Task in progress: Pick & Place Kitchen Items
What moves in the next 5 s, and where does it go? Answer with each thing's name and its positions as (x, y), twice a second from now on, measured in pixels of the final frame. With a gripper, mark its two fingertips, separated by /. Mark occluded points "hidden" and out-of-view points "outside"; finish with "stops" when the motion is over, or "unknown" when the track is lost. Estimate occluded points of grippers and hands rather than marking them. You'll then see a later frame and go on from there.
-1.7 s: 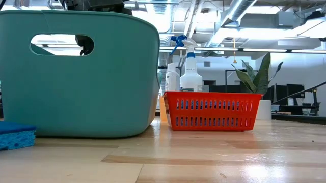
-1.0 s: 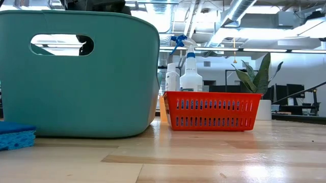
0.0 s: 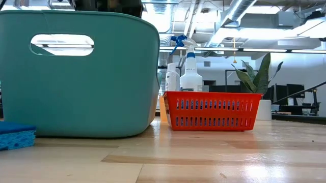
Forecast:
robot's left gripper: (141, 54)/(141, 54) (111, 85)/(111, 85) (122, 65)/(122, 65) (132, 31)/(132, 31) (129, 2)/(129, 2) (112, 9)/(112, 2) (74, 21)/(59, 6) (57, 33)/(31, 26) (56, 59)/(28, 58) (59, 86)/(34, 88) (65, 94)/(41, 97)

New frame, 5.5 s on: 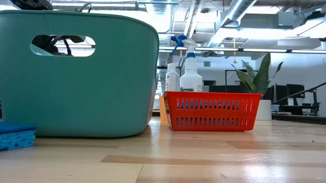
robot's left gripper: (61, 98)/(44, 101) (63, 97)/(49, 100) (68, 95)/(57, 98) (77, 78)/(70, 82) (89, 64)/(85, 67) (95, 59)/(93, 60) (95, 60)/(93, 61) (98, 57)/(97, 58) (100, 53)/(102, 53) (105, 45)/(107, 45) (107, 41)/(109, 41)

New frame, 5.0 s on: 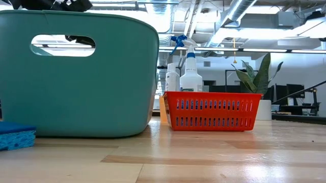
robot's left gripper: (107, 41)/(109, 41) (103, 57)/(105, 56) (95, 69)/(97, 67) (94, 69)/(96, 65) (105, 38)/(106, 28) outside outside (85, 18)/(94, 10) (84, 28)/(103, 24) (91, 39)/(111, 35) (100, 51)/(118, 47)

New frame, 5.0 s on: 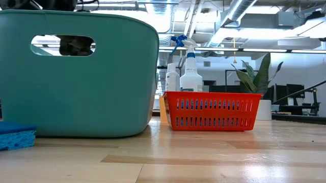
clear spray bottle: hidden hidden hidden hidden hidden hidden hidden (118, 23) (123, 9) (106, 2) hidden
robot's left gripper: (100, 51)/(118, 47) (106, 57)/(122, 53) (109, 57)/(121, 54) (111, 56)/(118, 54) (112, 55)/(118, 53) (117, 41)/(122, 39) (112, 22)/(116, 18) outside outside outside outside

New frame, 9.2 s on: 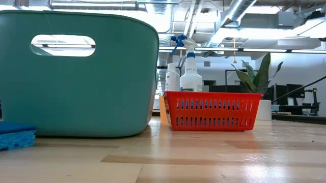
clear spray bottle: hidden hidden (219, 13) (218, 18) (214, 25) (210, 30) (203, 37) (200, 49) (197, 58) (195, 68) (196, 78)
robot's right gripper: outside outside outside outside outside outside (200, 2)/(203, 5) (192, 20)/(195, 22) (192, 23)/(194, 25) (189, 34)/(192, 35) (189, 46)/(192, 47)

